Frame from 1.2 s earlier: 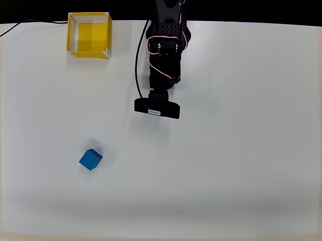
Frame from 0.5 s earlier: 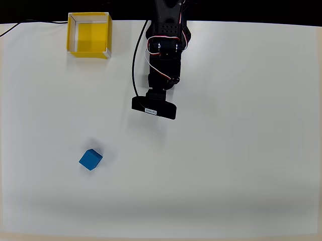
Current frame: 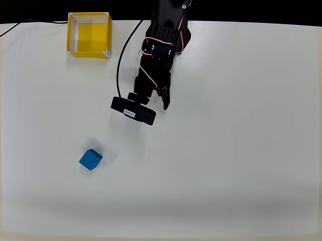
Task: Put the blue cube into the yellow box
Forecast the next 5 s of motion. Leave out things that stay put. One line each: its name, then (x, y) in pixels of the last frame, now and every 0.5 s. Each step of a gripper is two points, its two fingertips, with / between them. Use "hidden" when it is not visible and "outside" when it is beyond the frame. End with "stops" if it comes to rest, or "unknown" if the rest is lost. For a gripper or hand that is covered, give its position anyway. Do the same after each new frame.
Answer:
blue cube: (91, 160) (91, 160) (91, 160) (91, 160) (90, 160) (87, 160) (84, 161) (78, 143) (70, 88) (62, 32) (77, 27)
gripper: (145, 104)/(161, 110) (111, 122)/(131, 137) (91, 137)/(111, 155) (84, 148)/(104, 166) (80, 156)/(99, 172) (83, 157)/(94, 165) (83, 157)/(93, 164) (76, 149)/(87, 158) (68, 84)/(76, 97) (64, 27)/(65, 41) (85, 23)/(84, 37)

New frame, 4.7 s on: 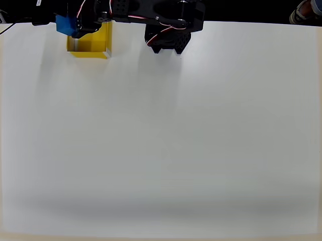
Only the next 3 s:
blue cube: (67, 24) (85, 30) (95, 38) (95, 40) stops
gripper: (73, 20)/(72, 34) (91, 26)/(91, 39) (93, 28)/(92, 47) (96, 27)/(97, 50) (104, 61)/(118, 80) (143, 95)/(146, 95) (159, 97)/(159, 97)

